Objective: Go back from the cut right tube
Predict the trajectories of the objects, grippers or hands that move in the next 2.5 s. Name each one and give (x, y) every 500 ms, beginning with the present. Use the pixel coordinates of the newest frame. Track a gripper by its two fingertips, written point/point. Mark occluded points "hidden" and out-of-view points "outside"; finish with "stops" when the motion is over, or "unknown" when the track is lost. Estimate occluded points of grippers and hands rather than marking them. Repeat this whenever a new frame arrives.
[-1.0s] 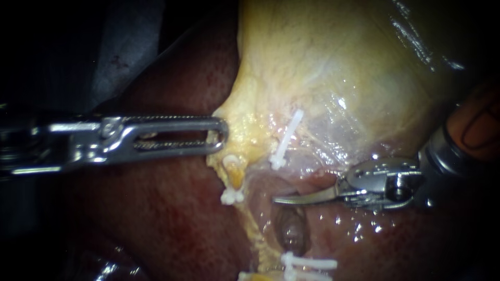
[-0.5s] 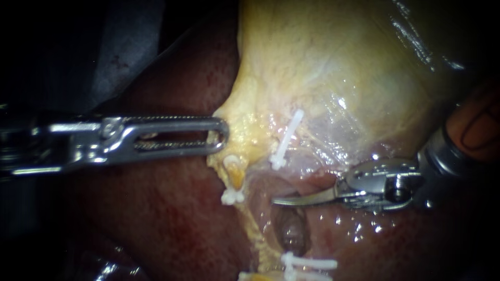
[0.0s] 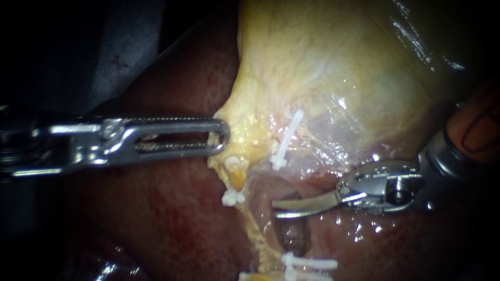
yellow gallbladder: (336, 84) (336, 84) (336, 84) (336, 84) (339, 87) (346, 89)
left gripper: (227, 133)/(224, 139) (227, 133)/(224, 139) (227, 131)/(223, 137) (227, 131)/(223, 137) (237, 143)/(234, 150) (270, 161)/(266, 169)
right gripper: (273, 204)/(276, 215) (275, 197)/(281, 222) (312, 181)/(319, 210) (338, 144)/(349, 179) stops

